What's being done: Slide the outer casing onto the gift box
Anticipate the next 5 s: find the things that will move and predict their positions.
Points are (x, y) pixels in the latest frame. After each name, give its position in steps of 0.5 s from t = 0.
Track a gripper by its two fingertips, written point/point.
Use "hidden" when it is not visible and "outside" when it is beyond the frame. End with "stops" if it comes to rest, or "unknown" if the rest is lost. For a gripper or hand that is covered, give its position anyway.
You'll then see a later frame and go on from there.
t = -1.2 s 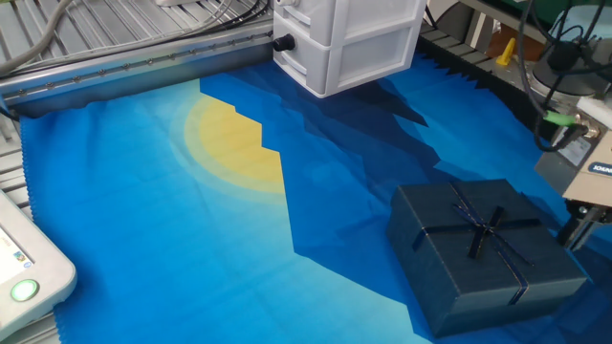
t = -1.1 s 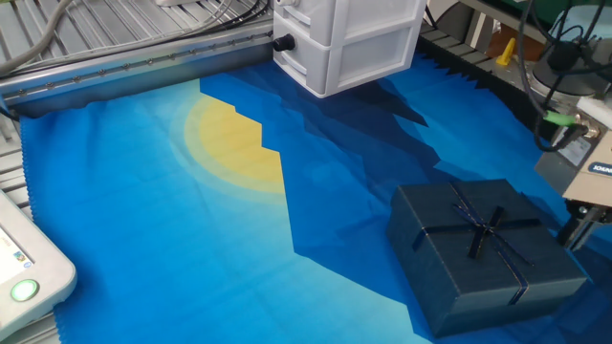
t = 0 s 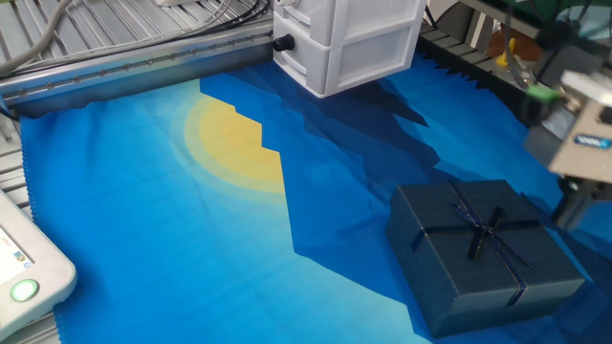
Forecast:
gripper: (565, 220)/(559, 219) (551, 193)/(545, 191) (559, 174)/(552, 171) (564, 171)/(557, 168) (539, 190)/(532, 187) (540, 206)/(533, 203) (539, 203)/(532, 200) (533, 201)/(527, 197) (485, 208)/(478, 205) (454, 225)/(447, 221) (439, 230)/(433, 227)

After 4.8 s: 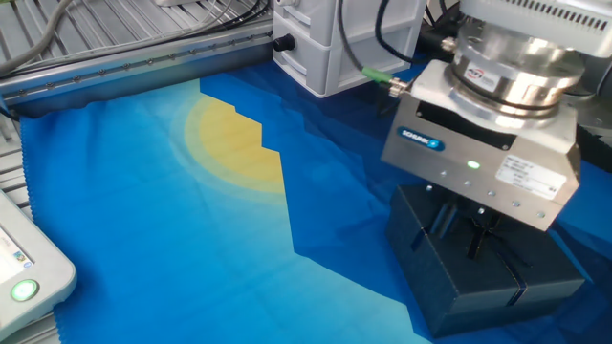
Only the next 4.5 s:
gripper: (444, 225)/(438, 222) (435, 235)/(428, 232) (441, 234)/(434, 232) (444, 234)/(437, 232) (441, 237)/(434, 235) (438, 242)/(431, 240) (441, 247)/(435, 244) (441, 234)/(435, 232) (442, 192)/(435, 190) (459, 145)/(453, 142)

